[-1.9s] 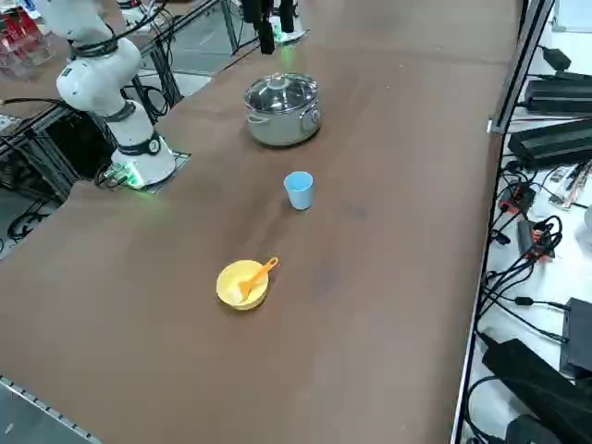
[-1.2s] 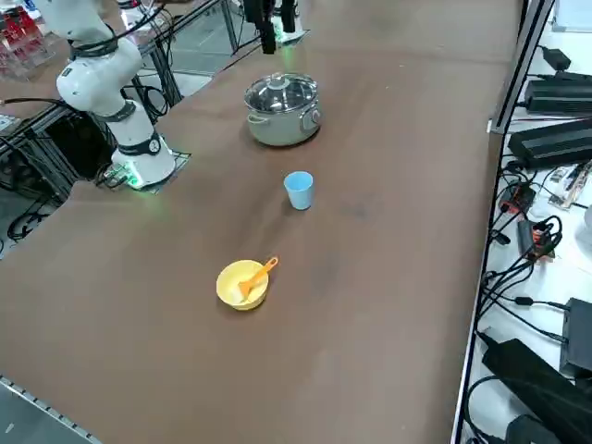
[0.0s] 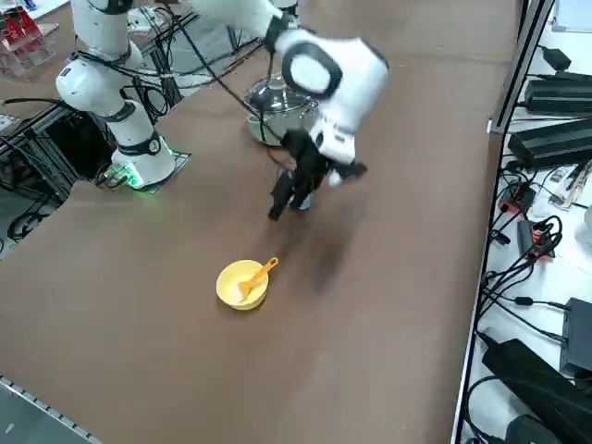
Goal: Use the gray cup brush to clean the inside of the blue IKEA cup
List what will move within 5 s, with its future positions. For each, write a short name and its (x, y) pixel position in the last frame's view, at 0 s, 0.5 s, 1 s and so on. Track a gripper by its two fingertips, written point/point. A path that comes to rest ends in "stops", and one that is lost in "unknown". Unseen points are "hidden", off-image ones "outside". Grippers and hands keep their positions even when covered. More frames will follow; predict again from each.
orange brush with white bristles: (252, 282) (252, 282) (252, 282) (252, 282) (252, 282) (251, 282) (251, 282) (251, 282) (254, 274) (258, 262) (263, 251)
gripper: (271, 218)/(293, 210) (261, 248)/(280, 245) (262, 262)/(280, 263) (260, 267)/(277, 269) (261, 268)/(276, 270) (260, 268)/(273, 270) (258, 267)/(270, 269) (258, 267)/(269, 269) (262, 268)/(267, 269) (269, 264)/(270, 264) (273, 238)/(274, 238)

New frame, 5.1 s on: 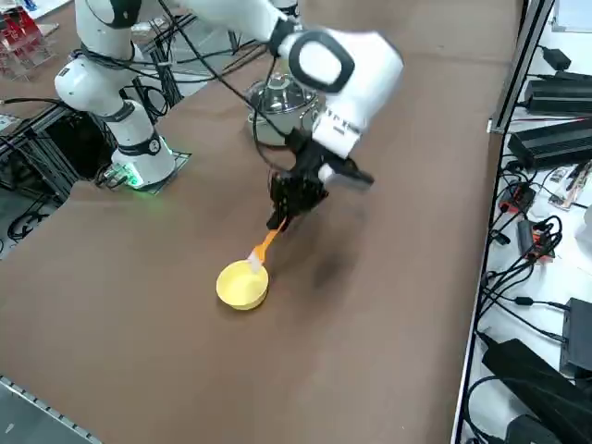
orange brush with white bristles: (264, 248) (282, 206) (300, 163) (302, 157) (299, 162) (295, 166) (297, 171) (299, 175) stops
gripper: (274, 228)/(276, 228) (295, 174)/(297, 174) (310, 136)/(312, 135) (308, 135)/(309, 134) (299, 146)/(300, 145) (295, 152)/(296, 151) (297, 156)/(298, 156) (300, 160)/(301, 159) (300, 163)/(301, 163) (306, 163)/(307, 162) (303, 158)/(304, 157)

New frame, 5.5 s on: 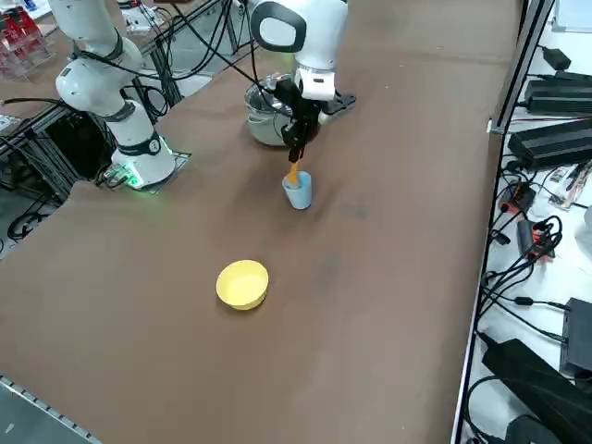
orange brush with white bristles: (293, 176) (299, 179) (305, 182) (300, 177) (295, 176) (290, 179) (302, 178) (310, 176) (305, 171) (302, 174) (300, 180)
gripper: (294, 160)/(296, 160) (295, 168)/(296, 167) (307, 168)/(308, 167) (305, 161)/(307, 161) (296, 160)/(297, 159) (293, 164)/(294, 163) (302, 165)/(304, 165) (315, 159)/(316, 158) (310, 156)/(311, 155) (301, 159)/(302, 159) (297, 168)/(298, 168)

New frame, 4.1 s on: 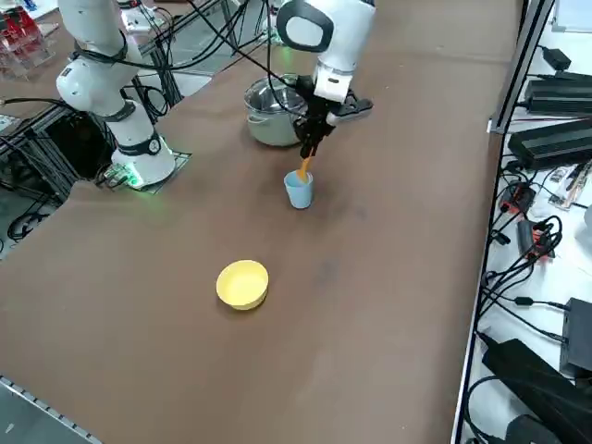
orange brush with white bristles: (303, 170) (302, 176) (300, 181) (304, 176) (311, 167) (290, 191) (270, 214) (257, 239) (253, 265) (247, 271) (241, 277)
gripper: (306, 156)/(308, 156) (299, 161)/(300, 160) (299, 169)/(301, 168) (314, 163)/(316, 163) (314, 154)/(316, 153) (299, 144)/(300, 144) (278, 173)/(279, 173) (270, 223)/(271, 223) (262, 244)/(263, 243) (255, 253)/(257, 253) (251, 259)/(252, 259)

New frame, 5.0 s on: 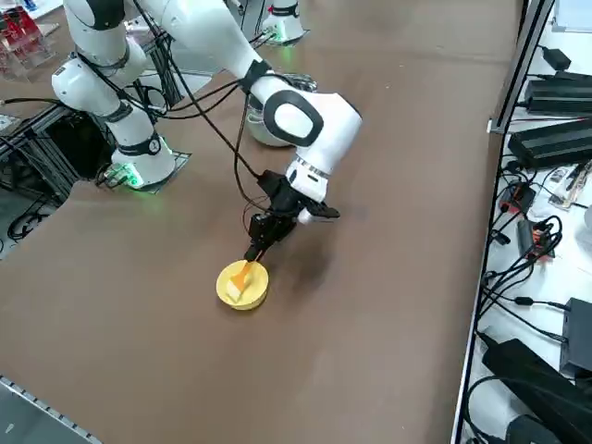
orange brush with white bristles: (241, 277) (245, 279) (248, 280) (250, 281) stops
gripper: (251, 259)/(252, 259) (249, 264)/(251, 264) (241, 270)/(257, 271) (261, 256)/(287, 254) (273, 230)/(299, 222) (279, 183)/(305, 170) (285, 111)/(313, 89) (285, 63)/(313, 38) (279, 57)/(304, 34) (267, 53)/(291, 30) (268, 53)/(291, 30)

